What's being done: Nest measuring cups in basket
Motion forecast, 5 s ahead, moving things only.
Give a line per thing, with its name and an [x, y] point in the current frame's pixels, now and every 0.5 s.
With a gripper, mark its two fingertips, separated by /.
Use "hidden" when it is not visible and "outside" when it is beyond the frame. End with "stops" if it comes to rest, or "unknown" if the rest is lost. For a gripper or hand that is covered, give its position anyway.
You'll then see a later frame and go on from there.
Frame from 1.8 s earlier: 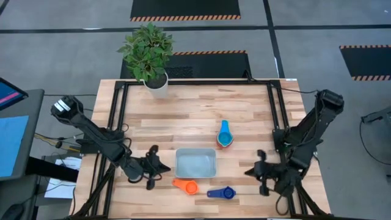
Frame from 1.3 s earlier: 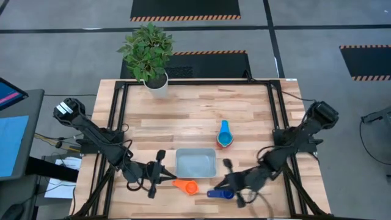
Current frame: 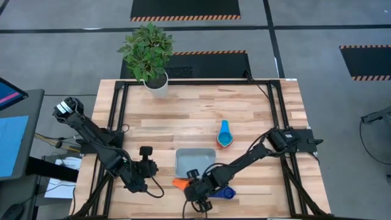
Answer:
orange measuring cup: [186, 186] [187, 189] [187, 191] [194, 176] [213, 147] [229, 124] [228, 124] [226, 130] [224, 131] stops
robot's left gripper: [158, 170]/[158, 170] [158, 170]/[158, 170] [158, 170]/[158, 170] [159, 170]/[159, 170] [159, 169]/[159, 169] [159, 168]/[159, 168] [161, 164]/[161, 164] stops
robot's right gripper: [193, 199]/[190, 192] [193, 197]/[192, 193] [192, 196]/[192, 195] [198, 195]/[198, 195] [211, 159]/[211, 159] [230, 131]/[230, 131] [224, 133]/[224, 133] [218, 139]/[218, 139] [216, 140]/[217, 139] [217, 142]/[218, 140] [223, 166]/[224, 164]

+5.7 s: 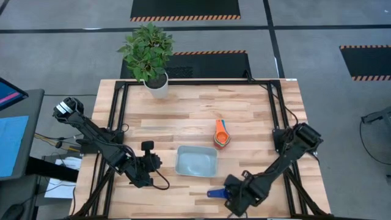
dark blue measuring cup: [222, 193] [222, 193] [222, 193] [222, 193] [222, 194] [219, 193] [214, 187] [218, 158] [213, 144] [216, 133] [219, 131]
robot's right gripper: [233, 193]/[234, 191] [229, 192]/[231, 189] [229, 192]/[234, 185] [229, 195]/[233, 188] [227, 193]/[230, 189] [229, 192]/[229, 192] [226, 200]/[226, 200] [228, 160]/[228, 160] [221, 148]/[221, 148] [223, 140]/[223, 140] [227, 137]/[227, 137]

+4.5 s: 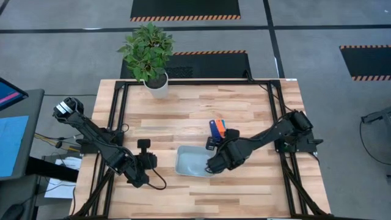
robot's left gripper: [157, 159]/[157, 159] [156, 158]/[156, 158] [156, 158]/[156, 158] [156, 158]/[156, 158] [156, 158]/[156, 158] [157, 157]/[157, 157] [157, 155]/[157, 155] [161, 139]/[161, 139] [166, 110]/[166, 110] [194, 100]/[194, 100] [203, 121]/[203, 121]
robot's right gripper: [223, 140]/[223, 140] [227, 137]/[227, 137] [227, 134]/[227, 134] [226, 135]/[229, 136] [226, 136]/[229, 137] [236, 132]/[239, 131] [236, 128]/[238, 126] [244, 121]/[246, 119] [253, 121]/[255, 120] [251, 109]/[253, 108] [239, 114]/[241, 112]

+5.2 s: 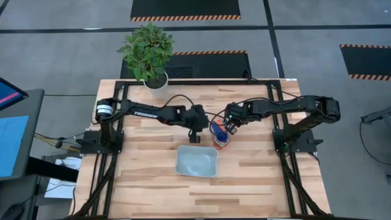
gray-blue rectangular basket: [196, 161] [196, 161] [193, 158] [192, 159] [191, 161] [190, 164] [191, 168] [191, 172] [191, 175] stops
robot's left gripper: [206, 127]/[206, 127] [210, 131]/[210, 131] [212, 127]/[212, 127] [211, 128]/[211, 128] [195, 121]/[195, 121] [188, 133]/[188, 133] [197, 124]/[197, 124] [198, 140]/[198, 140] [197, 129]/[197, 129] [209, 129]/[209, 129] [216, 128]/[216, 128]
robot's right gripper: [234, 120]/[236, 118] [236, 121]/[237, 119] [232, 121]/[234, 120] [232, 121]/[233, 120] [233, 122]/[234, 120] [234, 122]/[235, 120] [235, 122]/[236, 121] [238, 123]/[239, 122] [239, 123]/[240, 121] [237, 122]/[239, 120] [228, 127]/[229, 125]

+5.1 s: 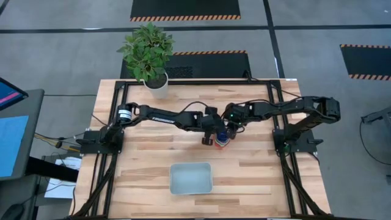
orange measuring cup: [221, 133] [221, 133] [220, 136] [218, 142] stops
dark blue measuring cup: [222, 131] [221, 131] [220, 134] [218, 142] stops
nested light blue and red measuring cups: [222, 136] [222, 136] [219, 138] [218, 144] stops
robot's left gripper: [217, 127]/[217, 127] [210, 127]/[210, 127] [214, 130]/[214, 130] [214, 137]/[214, 137] [195, 116]/[195, 116] [172, 103]/[172, 103] [146, 98]/[146, 98] [146, 111]/[146, 111] [145, 112]/[145, 112] [148, 113]/[148, 113] [150, 113]/[150, 113]
robot's right gripper: [226, 127]/[227, 126] [229, 129]/[230, 127] [225, 139]/[226, 137] [223, 149]/[224, 147] [236, 156]/[237, 154] [247, 166]/[249, 165] [241, 168]/[242, 168] [231, 161]/[232, 161] [232, 150]/[236, 150] [223, 142]/[227, 146] [219, 135]/[222, 140]

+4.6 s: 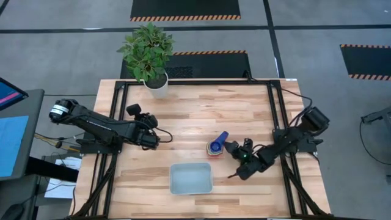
orange measuring cup: [218, 144] [218, 144] [216, 142] [216, 142] [216, 141] [215, 140] [212, 138] [201, 144] [194, 155] [192, 163] [189, 164]
dark blue measuring cup: [218, 142] [218, 142] [217, 141] [217, 140] [216, 140] [215, 139] [212, 137] [202, 143] [194, 155] [192, 162] [189, 163]
nested light blue and red measuring cups: [217, 145] [217, 145] [216, 145] [216, 144] [216, 144] [215, 143] [211, 140] [201, 146] [195, 157] [193, 164] [191, 165]
robot's right gripper: [222, 141]/[225, 146] [219, 134]/[222, 139] [218, 134]/[221, 138] [218, 136]/[219, 137] [218, 134]/[219, 135] [217, 132]/[218, 133] [214, 130]/[214, 130] [200, 136]/[200, 136] [194, 148]/[195, 148] [189, 156]/[190, 155] [184, 158]/[185, 157]

